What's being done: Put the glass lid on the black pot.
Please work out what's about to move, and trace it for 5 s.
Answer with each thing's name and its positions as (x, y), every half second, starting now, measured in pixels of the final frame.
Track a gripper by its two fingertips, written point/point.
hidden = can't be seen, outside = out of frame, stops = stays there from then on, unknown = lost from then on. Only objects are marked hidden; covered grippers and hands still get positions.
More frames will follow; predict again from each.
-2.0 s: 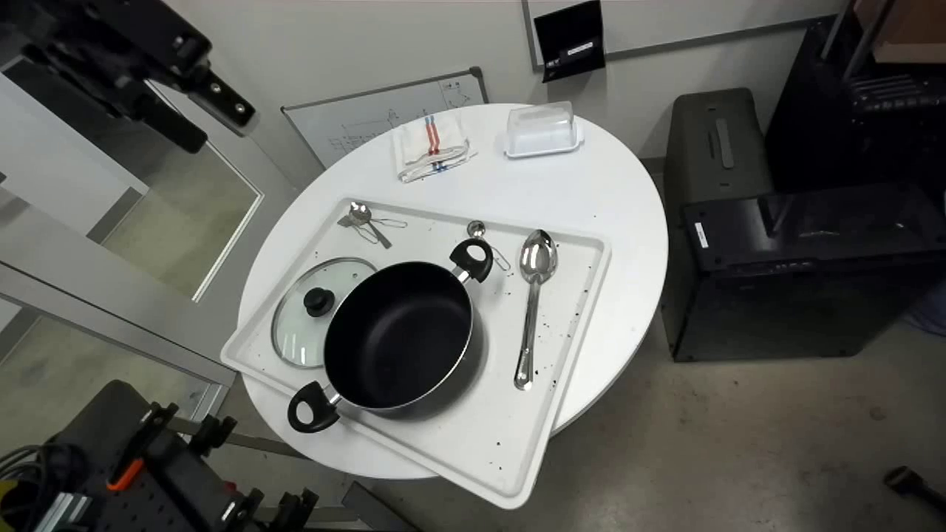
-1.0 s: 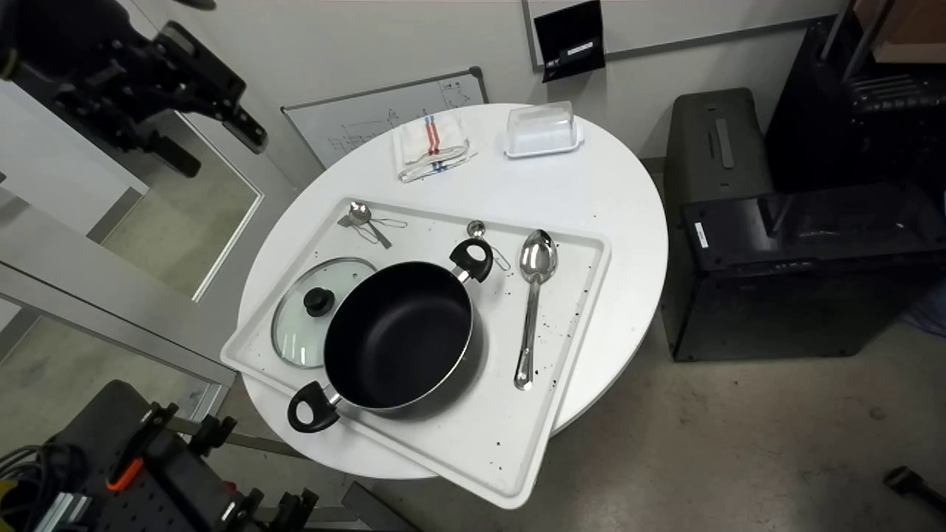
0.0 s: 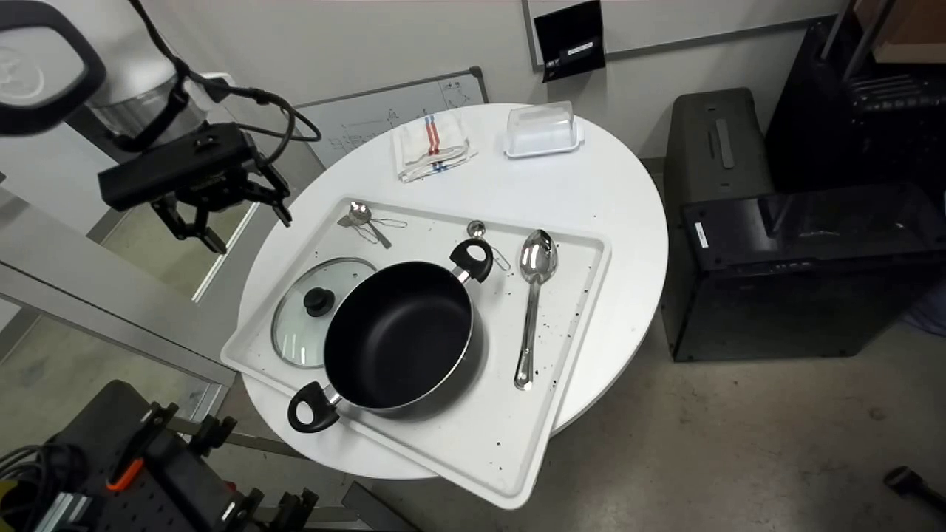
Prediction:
glass lid with black knob: (327, 312) (327, 312) (327, 312) (327, 312) (327, 312) (327, 311) (328, 309) (321, 302) (309, 286) (303, 272) (307, 261)
gripper: (289, 226)/(231, 251) (298, 260)/(248, 290) (309, 275)/(268, 310) (319, 280)/(284, 316) (327, 287)/(298, 324) (330, 292)/(309, 320) (328, 291)/(314, 310) (322, 284)/(307, 304) (309, 267)/(294, 287) (304, 250)/(287, 269) (309, 238)/(290, 258)

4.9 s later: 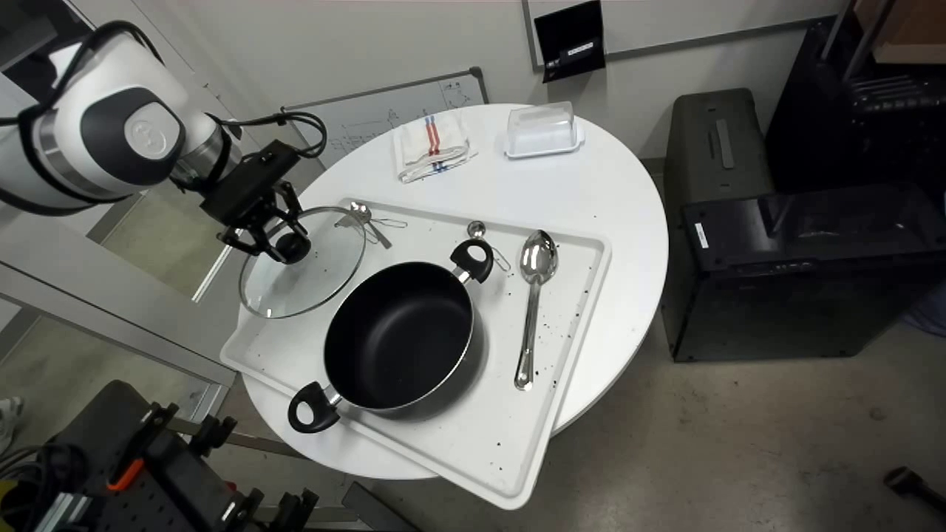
glass lid with black knob: (301, 262) (327, 264) (355, 268) (362, 280) (365, 293) (371, 306) (379, 319) (387, 330) (392, 331) stops
gripper: (305, 240)/(287, 259) (328, 237)/(308, 256) (360, 245)/(338, 264) (381, 254)/(357, 273) (376, 271)/(351, 289) (376, 282)/(349, 301) (390, 302)/(361, 321) (393, 304)/(365, 323) (397, 310)/(370, 328) stops

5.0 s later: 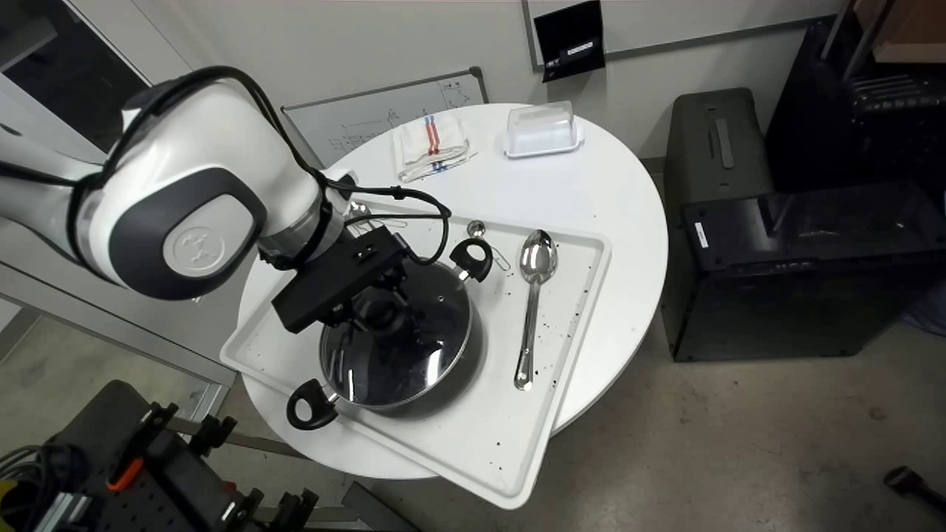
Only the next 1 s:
gripper: (403, 305)/(370, 328) (407, 285)/(358, 321) (396, 268)/(348, 305)

